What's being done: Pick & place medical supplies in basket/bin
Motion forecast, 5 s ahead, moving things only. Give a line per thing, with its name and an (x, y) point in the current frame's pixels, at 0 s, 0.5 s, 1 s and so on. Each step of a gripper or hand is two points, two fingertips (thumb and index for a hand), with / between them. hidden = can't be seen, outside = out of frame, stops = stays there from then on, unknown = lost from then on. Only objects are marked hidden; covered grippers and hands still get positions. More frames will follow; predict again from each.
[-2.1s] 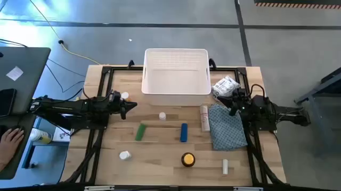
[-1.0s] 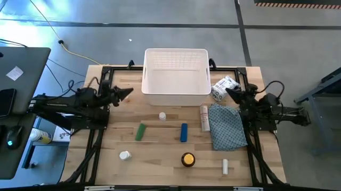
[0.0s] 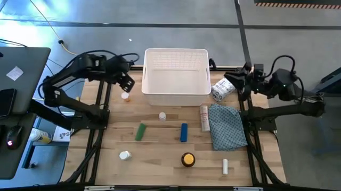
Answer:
robot's left gripper: (123, 76)/(129, 81) (119, 83)/(124, 90) (119, 89)/(124, 96) (121, 88)/(127, 96) (121, 91)/(127, 98) (123, 91)/(128, 97) (123, 92)/(128, 98) stops
robot's right gripper: (224, 74)/(224, 72) (231, 71)/(232, 66) (230, 70)/(232, 65) (231, 69)/(232, 64) (230, 70)/(232, 65) stops

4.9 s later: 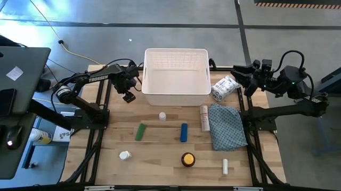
orange pill bottle with white cap: hidden hidden hidden hidden hidden (136, 67) (150, 62) (159, 59) hidden hidden hidden
hand on the left: outside outside outside outside outside outside outside (127, 189)/(123, 179) (137, 187)/(134, 174) (143, 185)/(140, 169) (144, 183)/(141, 166)
robot's left gripper: (123, 93)/(128, 100) (123, 94)/(127, 99) (123, 94)/(127, 99) (124, 88)/(128, 94) (121, 78)/(125, 84) (129, 53)/(134, 59) (147, 53)/(151, 60) (157, 61)/(161, 68) (160, 67)/(163, 74) (158, 69)/(160, 76) (159, 69)/(160, 76)
robot's right gripper: (229, 72)/(231, 67) (229, 72)/(231, 67) (229, 71)/(231, 67) (230, 71)/(231, 67) (230, 71)/(231, 67) (230, 71)/(231, 67) (230, 71)/(231, 67) (227, 72)/(229, 68) (226, 75)/(227, 71) stops

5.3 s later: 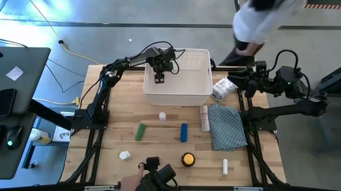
robot's left gripper: (159, 69)/(160, 76) (159, 69)/(159, 76) (159, 68)/(159, 76) (158, 67)/(159, 77) (156, 65)/(158, 76) (157, 60)/(160, 71) (161, 55)/(165, 65) (156, 56)/(161, 65) (150, 76)/(154, 85) (139, 80)/(142, 89) (145, 98)/(147, 106)
robot's right gripper: (226, 77)/(226, 73) (226, 78)/(226, 74) (226, 78)/(225, 74) (226, 79)/(225, 75) (225, 81)/(225, 77) (225, 82)/(225, 77) (220, 82)/(220, 78) (210, 98)/(211, 95) (190, 120)/(191, 115) (179, 131)/(180, 125) (187, 155)/(185, 145)

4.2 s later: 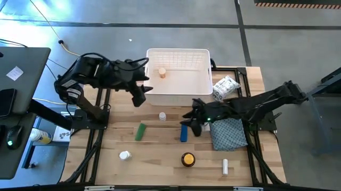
brown bottle with yellow cap: (188, 160) (188, 160) (188, 160) (188, 160) (188, 160) (188, 160) (188, 159) (185, 149) (176, 111) (174, 82) (173, 70)
robot's left gripper: (148, 78)/(152, 87) (140, 86)/(143, 95) (146, 101)/(148, 109) (145, 103)/(148, 111) (145, 103)/(147, 111) (145, 103)/(147, 111) (144, 103)/(146, 111) (144, 103)/(146, 111) (141, 95)/(143, 104) (141, 79)/(145, 87) (146, 62)/(150, 69)
robot's right gripper: (180, 122)/(181, 117) (183, 142)/(182, 135) (188, 164)/(185, 152) (186, 166)/(184, 153) (189, 166)/(186, 154) (189, 166)/(187, 153) (189, 164)/(187, 155) (185, 153)/(184, 144) (178, 107)/(180, 98) (176, 71)/(180, 65) (171, 68)/(176, 63)

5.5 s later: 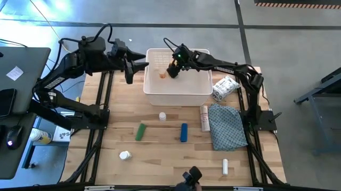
hand on the right: (192, 189)/(197, 183) (189, 189)/(194, 182) (186, 189)/(191, 182) (184, 188)/(188, 182) (182, 189)/(186, 182) (181, 189)/(185, 182) (182, 188)/(187, 181) (181, 188)/(186, 180) outside outside outside
robot's left gripper: (146, 56)/(149, 63) (146, 58)/(149, 65) (144, 59)/(147, 66) (143, 60)/(145, 67) stops
robot's right gripper: (172, 66)/(177, 62) (169, 67)/(174, 63) (167, 67)/(173, 63) (166, 67)/(172, 64) (165, 67)/(171, 64) (165, 67)/(170, 64) (165, 67)/(171, 64) (164, 66)/(170, 62) (163, 67)/(169, 63) (166, 67)/(172, 62) (174, 65)/(180, 59)

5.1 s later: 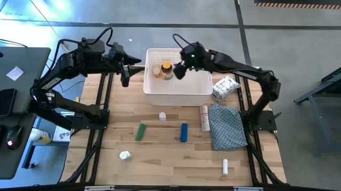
robot's left gripper: (142, 61)/(145, 68) (145, 63)/(148, 69) (147, 67)/(151, 72) (152, 87)/(156, 93) (158, 107)/(161, 114) (159, 115)/(164, 122) (158, 117)/(165, 120) (159, 119)/(166, 122) (163, 121)/(170, 124) stops
robot's right gripper: (175, 64)/(181, 58) (180, 77)/(184, 71) (184, 101)/(187, 94) (200, 114)/(203, 105) (204, 126)/(207, 117) (206, 140)/(209, 132) (209, 142)/(213, 134) (205, 140)/(210, 132) (203, 138)/(208, 130) stops

